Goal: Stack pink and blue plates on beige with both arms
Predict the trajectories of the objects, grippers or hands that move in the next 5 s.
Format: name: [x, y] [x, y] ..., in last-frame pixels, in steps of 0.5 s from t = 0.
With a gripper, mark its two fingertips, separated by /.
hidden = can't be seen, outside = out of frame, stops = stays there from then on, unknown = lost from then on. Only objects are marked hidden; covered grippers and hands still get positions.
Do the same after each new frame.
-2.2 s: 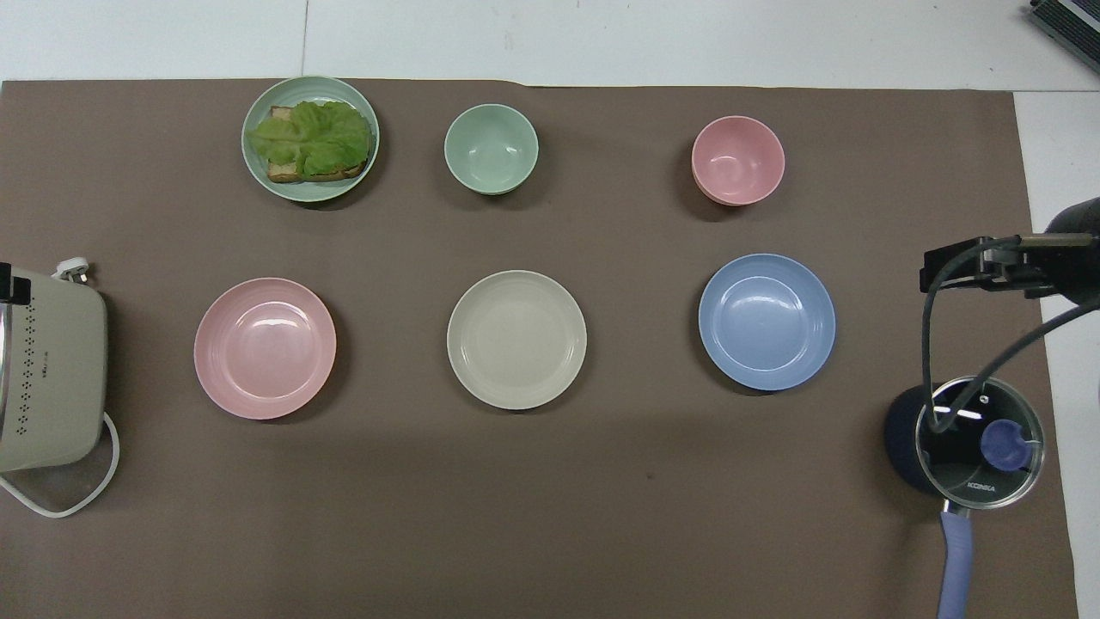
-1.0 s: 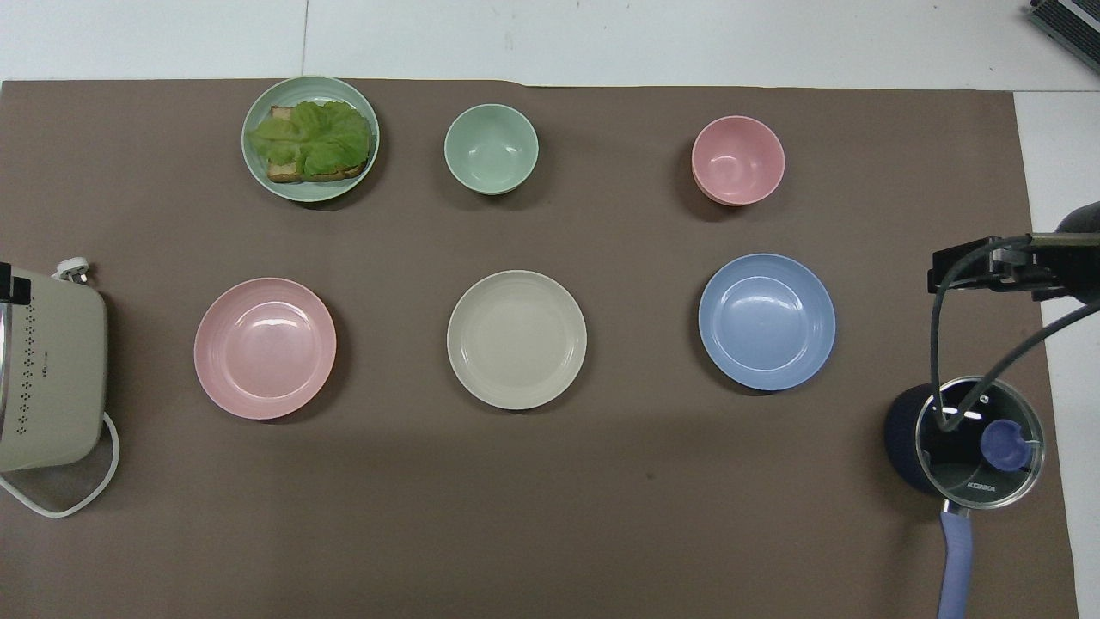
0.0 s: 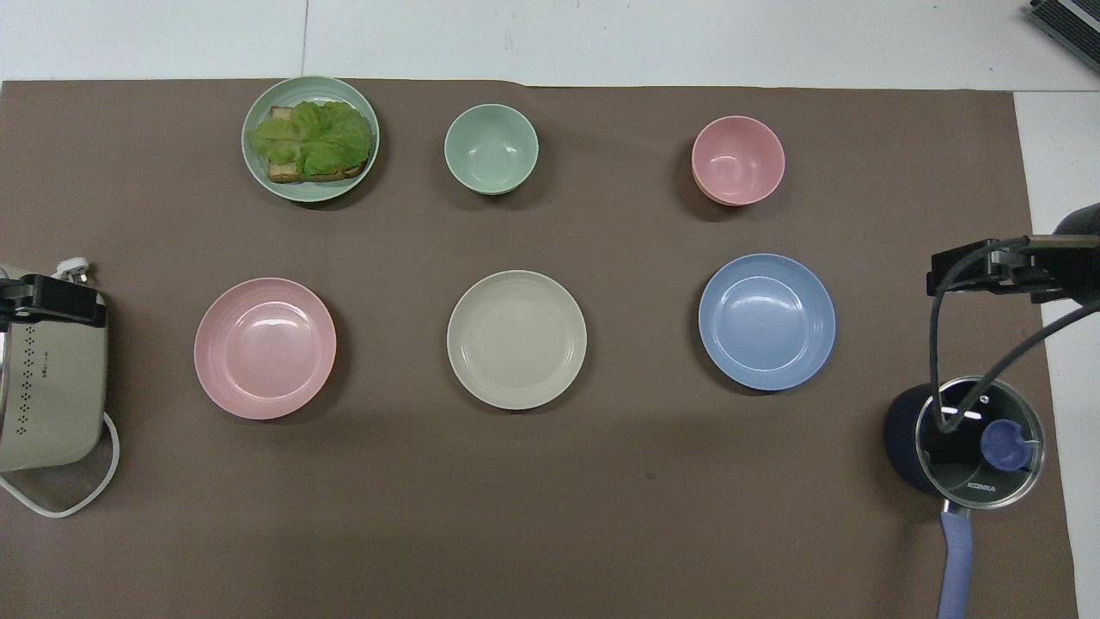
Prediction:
pink plate: [265, 347] [265, 347] [265, 347] [268, 347] [275, 347] [278, 345] [353, 342] [453, 342] [509, 344] [514, 344] [517, 340]
robot's left gripper: [89, 315]/outside [184, 332]/[111, 336] [224, 324]/[161, 329] [231, 341]/[180, 344] [209, 342]/[204, 342] [207, 334]/[204, 334] [281, 321]/[277, 320] [385, 328]/[382, 328] [439, 333]/[436, 333] [448, 335]/[444, 334] [465, 333]/[433, 330]

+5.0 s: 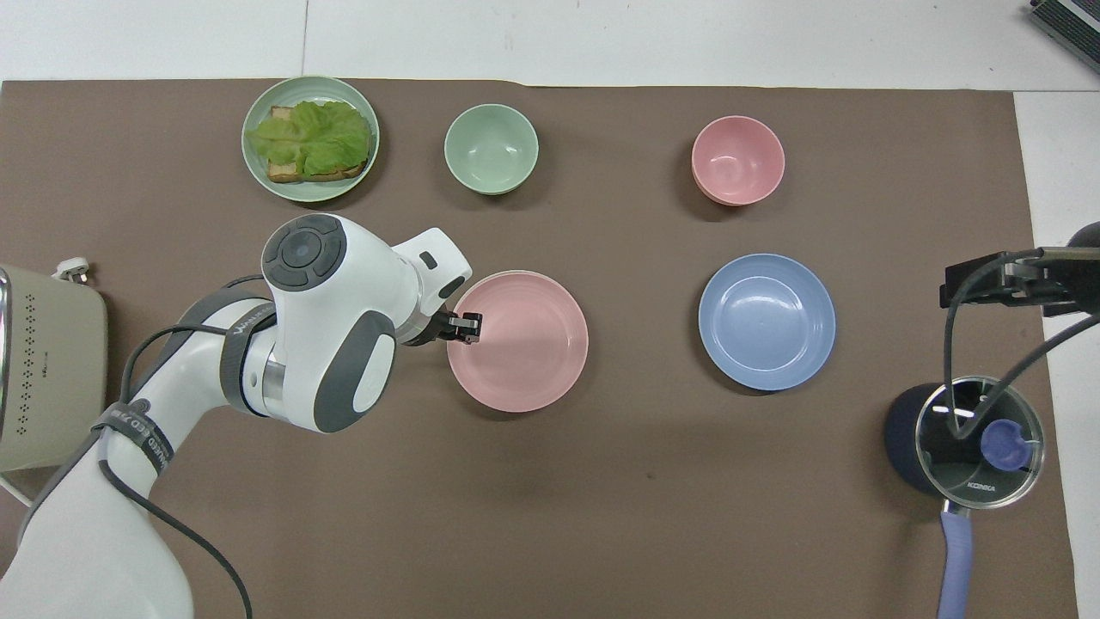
robot's left gripper: [463, 333]/[434, 330] [453, 314]/[393, 311] [287, 262]/[216, 265] [156, 249]/[70, 251] [86, 257]/outside stops
robot's right gripper: [1045, 304]/[948, 296] [1046, 304]/[948, 296] [1047, 289]/[950, 284] [992, 267]/[904, 264] [918, 265]/[841, 265] [850, 276]/[784, 278] [826, 287]/[765, 290] [821, 291]/[763, 293] [817, 292]/[761, 294] [825, 290]/[770, 291] [837, 299]/[784, 301]

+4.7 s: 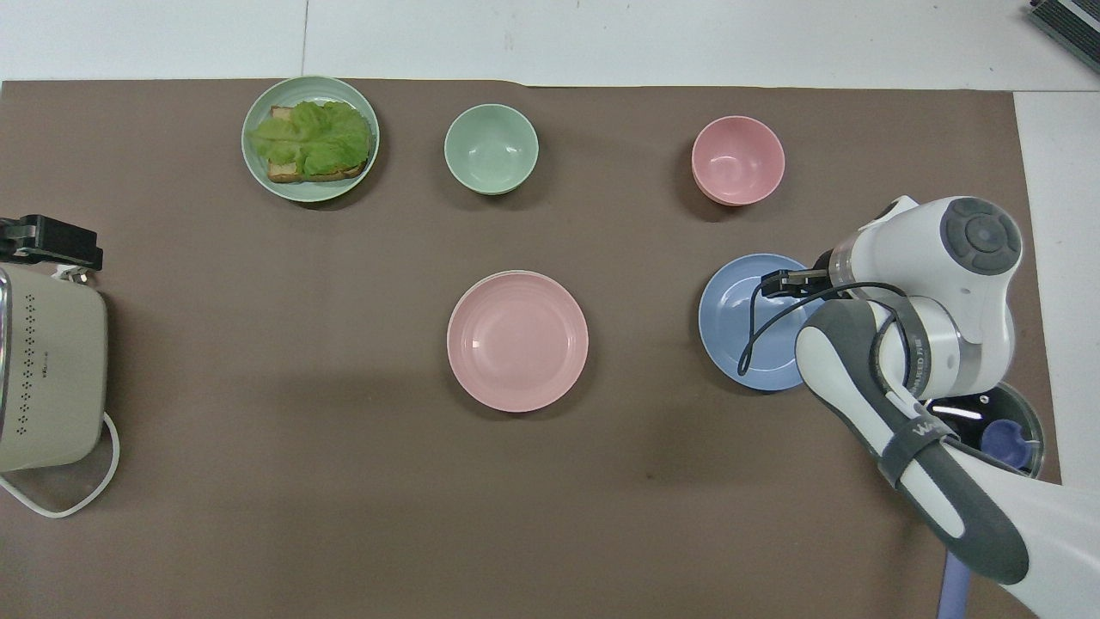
blue plate: [767, 322] [767, 322] [767, 322] [762, 322] [757, 320] [736, 314] [668, 310] [568, 318] [533, 334] [522, 340] [517, 340]
robot's right gripper: [835, 293]/[782, 294] [839, 302]/[787, 305] [833, 306]/[790, 308] [829, 305]/[799, 307] [822, 308]/[819, 308] [812, 308]/[809, 308] [750, 301]/[747, 301] [644, 313]/[641, 313] [605, 329]/[603, 329] [593, 332]/[590, 332] [591, 332]/[586, 332]

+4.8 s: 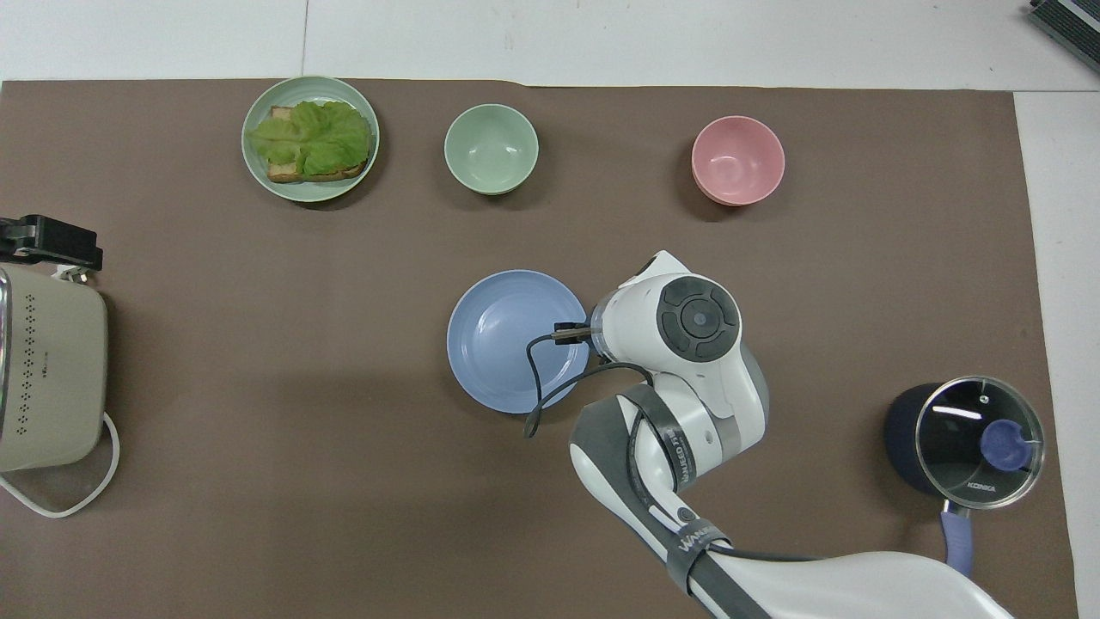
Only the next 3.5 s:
robot's right gripper: [590, 333]/[587, 333] [606, 316]/[574, 317] [774, 287]/[705, 275] [941, 312]/[863, 295] [1006, 309]/[920, 293] [1047, 296]/[950, 283] [1010, 287]/[913, 279] [1014, 288]/[917, 278]

